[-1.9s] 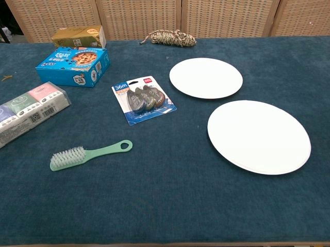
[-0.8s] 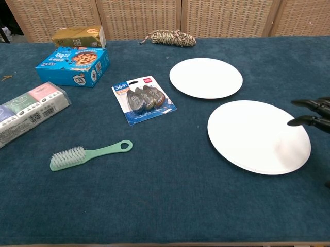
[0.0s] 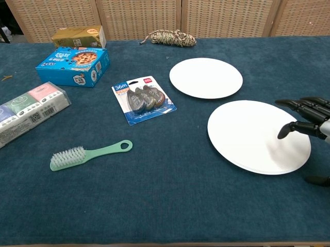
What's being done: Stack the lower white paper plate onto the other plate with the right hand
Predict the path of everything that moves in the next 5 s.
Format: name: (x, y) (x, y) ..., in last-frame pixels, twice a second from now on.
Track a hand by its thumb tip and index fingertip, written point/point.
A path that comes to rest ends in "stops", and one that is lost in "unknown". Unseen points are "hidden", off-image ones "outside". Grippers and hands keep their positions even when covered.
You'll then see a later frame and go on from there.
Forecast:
white paper plate: (259, 137) (259, 137) (259, 137) (259, 136) (258, 135) (257, 134) (258, 132) (260, 123) (261, 108) (254, 87) (227, 64)
right robot hand: (305, 179)/(279, 138) (296, 171)/(276, 140) (290, 171)/(276, 147) (289, 167)/(278, 151) (288, 165)/(280, 154) (285, 164)/(282, 155) (286, 158)/(282, 149) (286, 142)/(285, 135) (288, 121)/(289, 116) (279, 97)/(280, 92) (240, 69)/(241, 63)

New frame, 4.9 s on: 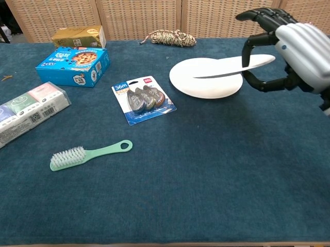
white paper plate: (230, 66) (212, 57) (210, 58) (210, 59) (212, 66) (212, 79) (213, 79) (209, 75) (208, 76) stops
right robot hand: (244, 72)/(245, 66) (225, 59)/(225, 52) (222, 62)/(222, 56) (225, 61)/(218, 58) (231, 73)/(216, 62) (234, 111)/(213, 66) (235, 100)/(216, 53) (231, 92)/(212, 45) (229, 98)/(205, 50) (225, 92)/(202, 69) (222, 89)/(201, 85)

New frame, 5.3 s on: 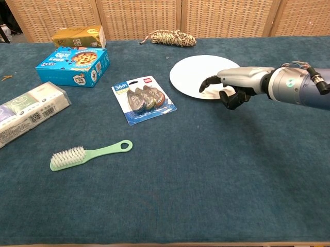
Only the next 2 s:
right robot hand: (222, 92)/(201, 92) (221, 90)/(199, 91) (219, 87)/(195, 87) (257, 78)/(233, 30) outside

